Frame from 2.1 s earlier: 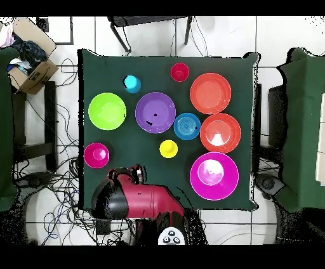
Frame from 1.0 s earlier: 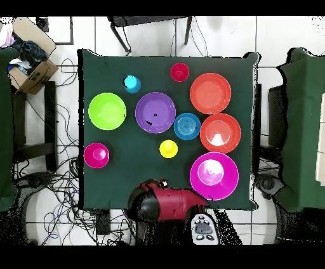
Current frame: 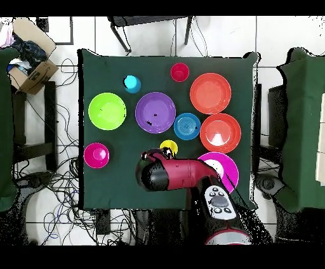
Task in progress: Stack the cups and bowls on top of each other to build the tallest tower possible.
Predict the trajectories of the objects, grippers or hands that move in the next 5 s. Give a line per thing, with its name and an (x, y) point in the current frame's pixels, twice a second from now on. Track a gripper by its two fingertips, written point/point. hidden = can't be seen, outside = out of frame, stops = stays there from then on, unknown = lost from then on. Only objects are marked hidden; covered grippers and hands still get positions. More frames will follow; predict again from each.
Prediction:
gripper: (154, 149)/(164, 147) (154, 146)/(163, 143) (154, 149)/(163, 147) (156, 155)/(165, 153) (157, 160)/(167, 157) (158, 161)/(167, 158) (158, 160)/(167, 157) (159, 158)/(168, 156) (159, 157)/(167, 155) (163, 156)/(163, 155) (163, 151)/(163, 151)

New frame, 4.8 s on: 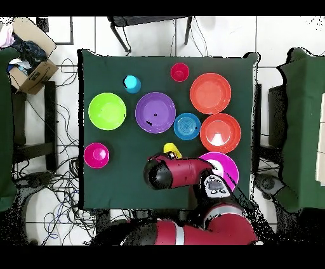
yellow cup: (172, 153) (170, 146) (165, 144) (155, 135) (154, 131) (157, 129) (156, 129) (155, 131) hidden hidden hidden
purple bowl: (155, 113) (155, 113) (155, 113) (155, 115) (155, 118) (155, 118) (155, 118) (155, 119) (154, 122) (154, 126) (155, 132)
gripper: (163, 153)/(163, 153) (162, 147)/(162, 147) (156, 145)/(156, 145) (146, 135)/(146, 135) (149, 132)/(149, 132) (152, 130)/(152, 130) (150, 129)/(150, 129) (150, 133)/(150, 133) (151, 136)/(151, 136) (147, 141)/(147, 141) (148, 150)/(148, 150)

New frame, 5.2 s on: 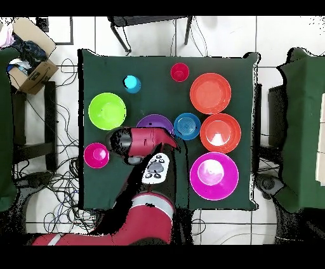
gripper: (148, 153)/(148, 153) (149, 160)/(149, 160) (150, 164)/(150, 164) (150, 159)/(150, 159) (150, 154)/(150, 154) (151, 151)/(151, 151) (151, 148)/(151, 148) (151, 145)/(151, 145) (150, 143)/(150, 143) stops

